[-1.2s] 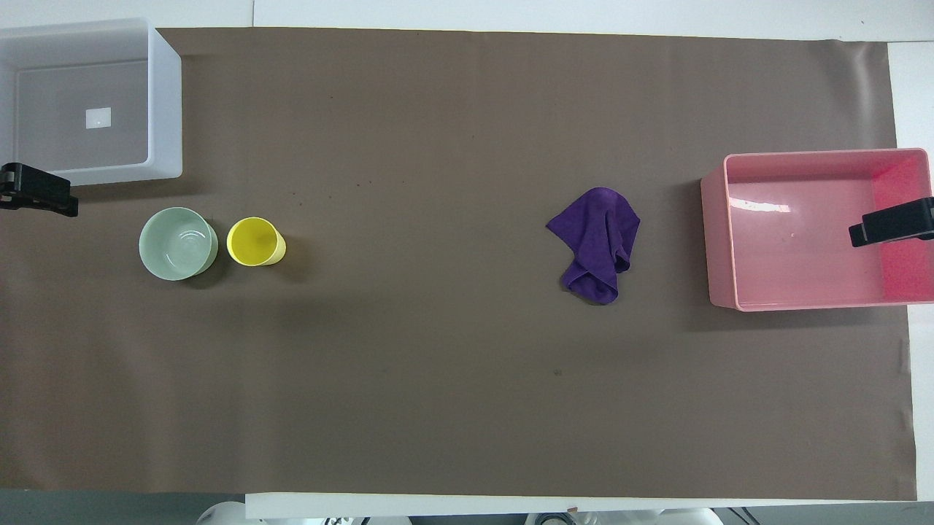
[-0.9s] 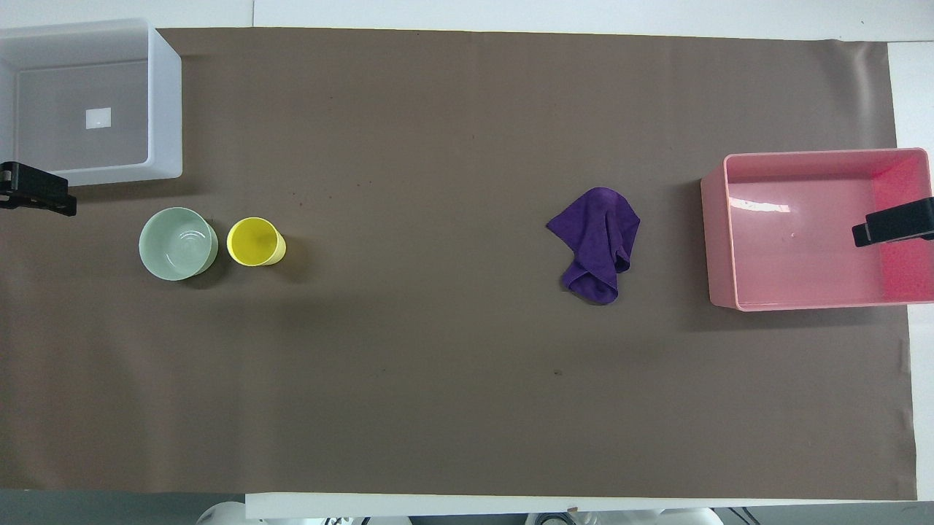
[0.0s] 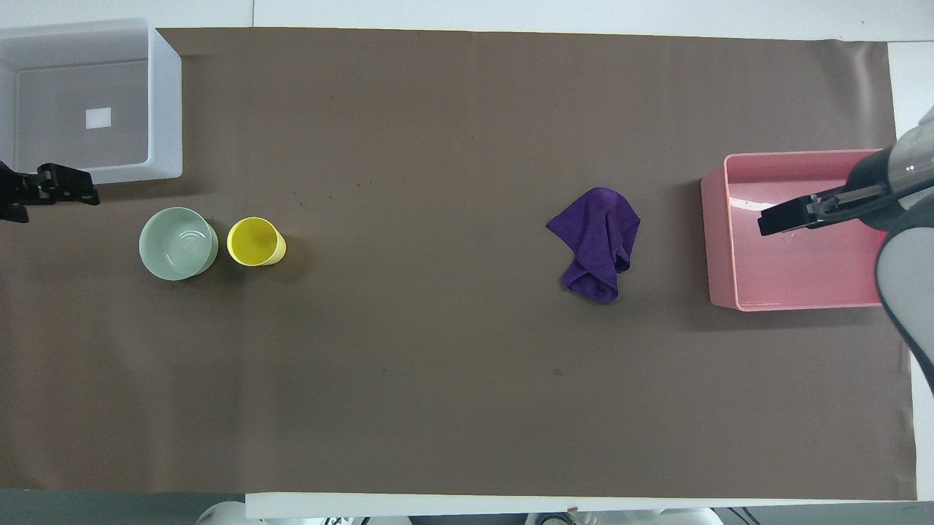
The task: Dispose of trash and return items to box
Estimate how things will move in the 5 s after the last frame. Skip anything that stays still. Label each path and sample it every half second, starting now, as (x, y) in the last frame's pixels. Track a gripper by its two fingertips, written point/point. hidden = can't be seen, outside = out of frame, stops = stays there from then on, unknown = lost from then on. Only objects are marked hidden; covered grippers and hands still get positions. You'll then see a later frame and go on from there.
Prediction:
pale green bowl: (178, 244) (178, 244) (178, 244) (181, 248) (169, 242) (113, 183) (65, 116) (79, 104) stops
purple cloth: (595, 242) (595, 242) (595, 242) (594, 243) (594, 244) (609, 242) (693, 233) (810, 240) (832, 248) (811, 248) (787, 245)
robot's left gripper: (84, 195)/(17, 211) (146, 234)/(89, 249) (170, 247)/(117, 261) (166, 259)/(143, 266) (143, 258)/(141, 259) (86, 205)/(84, 206) (20, 128)/(19, 130) (48, 120)/(46, 121) (57, 108)/(19, 128) (71, 87)/(9, 107) (229, 207)/(170, 217)
robot's right gripper: (838, 213)/(768, 227) (698, 197)/(638, 206) (644, 214)/(591, 223) (615, 224)/(577, 231) (601, 229)/(593, 231) (612, 226)/(607, 227) (698, 209)/(692, 210) (828, 217)/(821, 218) (858, 233)/(852, 233) (828, 231)/(820, 231) (843, 228)/(803, 229)

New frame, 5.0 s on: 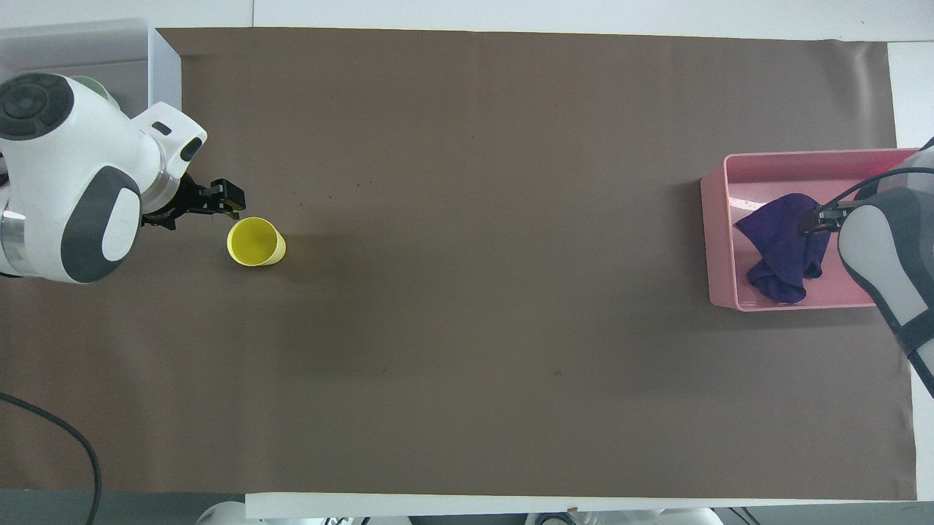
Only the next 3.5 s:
yellow cup: (255, 242) (256, 242) (246, 230) (144, 140) (51, 111) (59, 111) stops
robot's left gripper: (232, 213)/(173, 222) (243, 247)/(190, 255) (224, 240)/(221, 240) (124, 144)/(123, 145) outside (31, 115)/(27, 118) (50, 87)/(4, 110) (78, 150)/(11, 172)
robot's right gripper: (845, 227)/(802, 229) (839, 210)/(778, 218) (872, 206)/(801, 220) (909, 250)/(832, 266) (902, 257)/(826, 272) stops

